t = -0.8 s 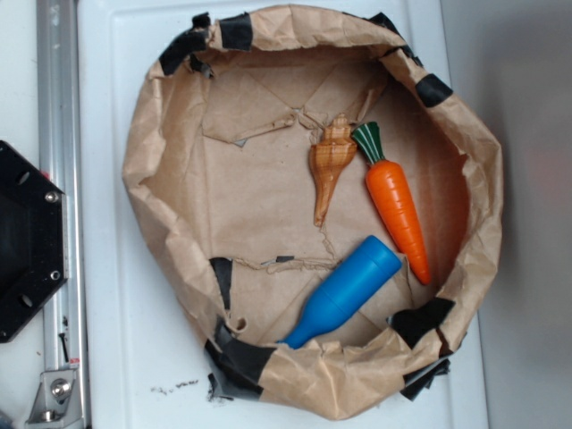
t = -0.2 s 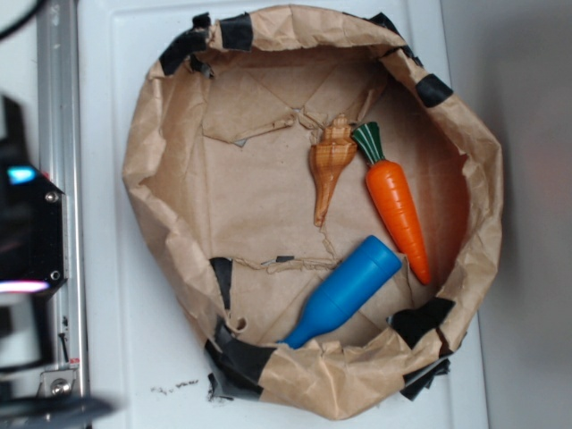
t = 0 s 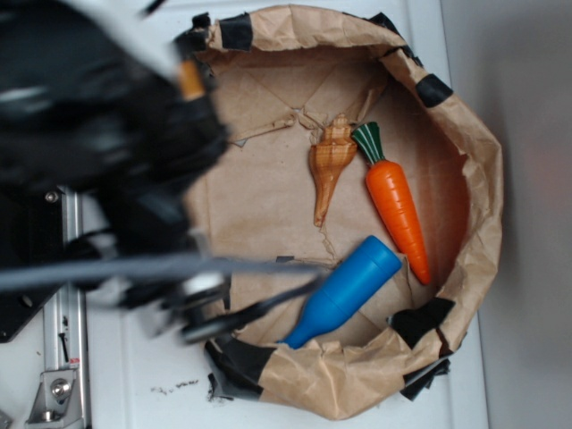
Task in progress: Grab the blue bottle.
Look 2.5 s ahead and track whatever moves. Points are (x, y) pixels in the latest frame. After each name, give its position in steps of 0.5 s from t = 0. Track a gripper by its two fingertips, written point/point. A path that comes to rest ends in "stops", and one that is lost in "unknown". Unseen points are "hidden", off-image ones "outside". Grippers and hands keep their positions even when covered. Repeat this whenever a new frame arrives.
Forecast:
blue plastic bottle: (342, 293) (342, 293) (340, 295) (318, 290) (302, 238) (292, 116)
robot's right gripper: (149, 120)/(182, 237) (287, 102)/(344, 175) (326, 208)/(375, 277) (332, 260)/(374, 326) (319, 250)/(338, 320) (326, 84)/(331, 186)

